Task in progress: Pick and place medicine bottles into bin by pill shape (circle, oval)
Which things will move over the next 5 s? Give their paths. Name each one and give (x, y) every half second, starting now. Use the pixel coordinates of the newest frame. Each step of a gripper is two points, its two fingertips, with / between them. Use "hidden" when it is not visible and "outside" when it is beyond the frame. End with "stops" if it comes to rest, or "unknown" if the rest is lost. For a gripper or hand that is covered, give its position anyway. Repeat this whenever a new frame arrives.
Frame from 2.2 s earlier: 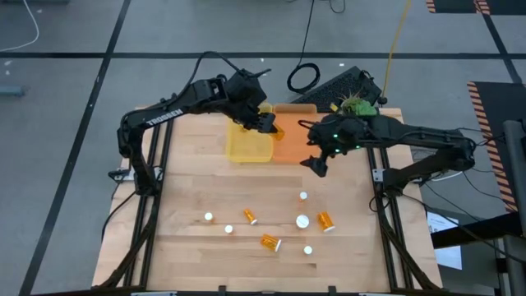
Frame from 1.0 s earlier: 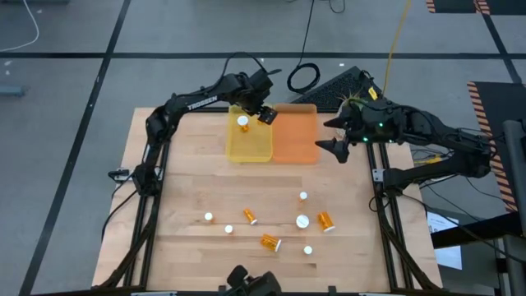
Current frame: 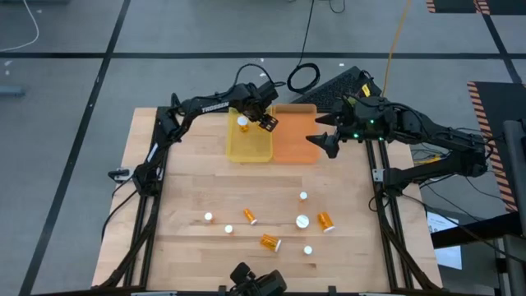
robot's left gripper: (256, 119)/(265, 125) (255, 127)/(263, 134) (250, 125)/(262, 134) (253, 126)/(266, 137) (261, 180)/(268, 195) (260, 202)/(260, 221) (273, 225)/(266, 247) (273, 229)/(266, 248) (274, 234)/(266, 250) (273, 238)/(270, 247) (273, 214)/(273, 227)
robot's right gripper: (306, 137)/(315, 121) (306, 137)/(315, 121) (306, 138)/(315, 121) (311, 149)/(318, 133) (322, 163)/(327, 146) (321, 170)/(328, 157) (322, 175)/(330, 163) (323, 175)/(332, 163) (324, 175)/(333, 161) (324, 172)/(332, 158) (322, 171)/(329, 155)

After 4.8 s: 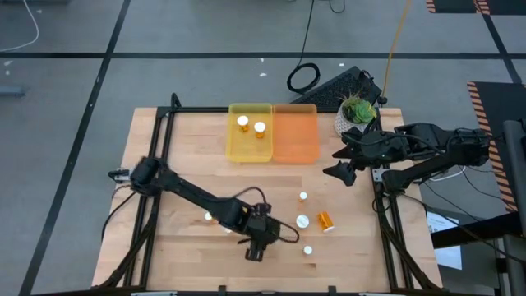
large amber pill bottle with white cap: hidden (269, 177) (275, 122) (283, 125) (291, 128) (298, 131) (298, 131) (298, 132) (298, 139) (289, 211) (276, 241)
large amber pill bottle with white cap: (302, 222) (302, 222) (302, 222) (302, 222) (302, 222) (302, 222) (302, 222) (302, 222) (302, 222) (314, 237) (325, 251)
robot's left gripper: (271, 231)/(269, 243) (272, 175)/(276, 186) (282, 122)/(286, 130) (299, 129)/(302, 138) (305, 134)/(308, 143) (304, 131)/(307, 140) (304, 133)/(307, 142) (304, 135)/(307, 143) (300, 134)/(304, 145) (301, 139)/(303, 147) (288, 144)/(291, 152)
robot's right gripper: (323, 171)/(332, 157) (316, 168)/(320, 149) (300, 159)/(301, 139) (294, 155)/(291, 140) (295, 152)/(290, 138) (293, 151)/(288, 138) (289, 149)/(286, 139) (290, 151)/(287, 140) (291, 152)/(288, 141) (291, 152)/(289, 143) (296, 156)/(294, 147)

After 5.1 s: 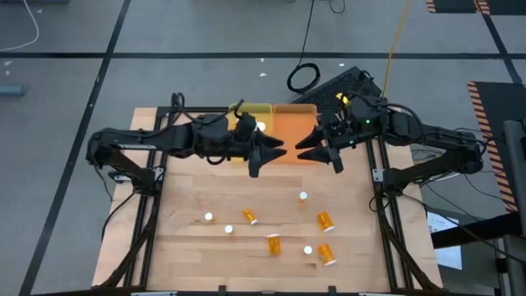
large amber pill bottle with white cap: (274, 244) (281, 244) (286, 243) (287, 243) (287, 243) (287, 243) (287, 243) hidden hidden hidden hidden
robot's left gripper: (284, 144)/(287, 152) (263, 210)/(268, 217) (247, 257)/(253, 265) (263, 255)/(271, 261) (276, 226)/(282, 228) (278, 244)/(292, 247) (279, 240)/(293, 243) (278, 242)/(291, 246) (277, 237)/(288, 241) (280, 234)/(289, 237) (284, 225)/(293, 229)
robot's right gripper: (298, 156)/(296, 147) (305, 162)/(304, 154) (308, 166)/(308, 159) (316, 175)/(317, 168) (327, 175)/(327, 167) (330, 173)/(330, 165) stops

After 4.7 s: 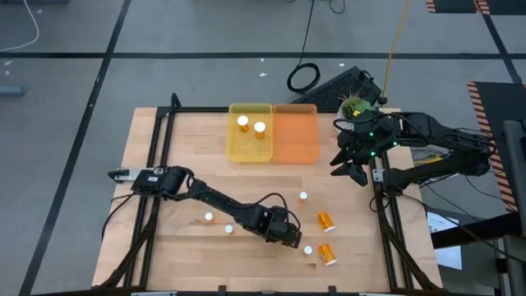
large amber pill bottle with white cap: hidden hidden (297, 180) (300, 149) (303, 143) (303, 146) (305, 150) (300, 152) (296, 152) (292, 150) (290, 150)
robot's left gripper: (280, 233)/(289, 236) (289, 214)/(298, 218) (292, 180)/(301, 187) (301, 146)/(307, 156) (306, 141)/(311, 152) (306, 143)/(311, 154) (290, 143)/(299, 161) (270, 129)/(278, 146) (281, 135)/(288, 156) (285, 140)/(293, 160) (285, 138)/(294, 159)
robot's right gripper: (331, 174)/(330, 166) (333, 173)/(333, 165) (323, 168)/(321, 160) (311, 148)/(307, 134) (302, 155)/(297, 142) (301, 154)/(297, 145) (304, 155)/(300, 145) (299, 158)/(297, 147) (290, 160)/(289, 148) stops

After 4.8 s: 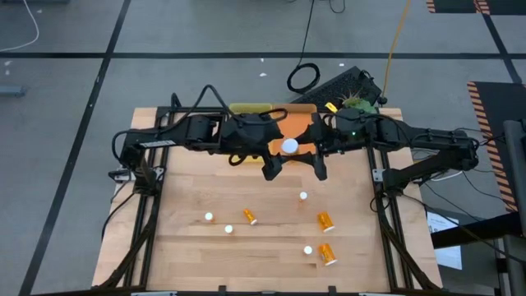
large amber pill bottle with white cap: (290, 150) (289, 150) (289, 150) (289, 149) (288, 149) (288, 147) (281, 134) hidden hidden hidden hidden
robot's left gripper: (283, 136)/(292, 157) (286, 136)/(294, 156) (285, 140)/(291, 156) (286, 139)/(292, 154) (287, 141)/(293, 154) (286, 140)/(291, 152) (278, 126)/(285, 137) (254, 127)/(262, 135) (246, 130)/(253, 138) (243, 133)/(250, 140) (241, 132)/(249, 140)
robot's right gripper: (289, 156)/(289, 144) (287, 157)/(287, 145) (287, 157)/(287, 145) (287, 157)/(287, 145) (287, 157)/(287, 145) (291, 158)/(293, 136) (315, 157)/(316, 133) (333, 154)/(334, 129) (317, 143)/(324, 121) (307, 139)/(315, 120) (304, 138)/(312, 119)

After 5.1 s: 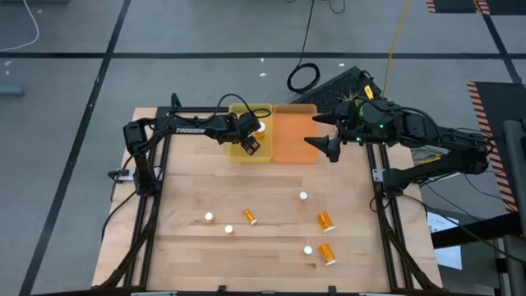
amber pill bottle with white cap: (325, 221) (325, 221) (325, 221) (325, 221) (325, 221) (325, 221) (325, 221) (325, 221) (324, 223) (317, 227) (312, 218)
robot's left gripper: (240, 131)/(249, 140) (240, 132)/(252, 143) (250, 152)/(260, 162) (253, 165)/(260, 177) (253, 168)/(260, 179) (253, 172)/(260, 183) (253, 171)/(260, 183) (258, 170)/(266, 180) (268, 171)/(275, 182) (284, 181)/(287, 200) (293, 181)/(292, 204)
robot's right gripper: (304, 138)/(312, 119) (306, 143)/(313, 125) (330, 171)/(343, 160) (329, 208)/(345, 203) (324, 229)/(339, 224) (320, 233)/(335, 225) (321, 231)/(334, 224) (324, 230)/(332, 224) (323, 232)/(330, 226) (325, 242)/(324, 236) (316, 222)/(314, 220)

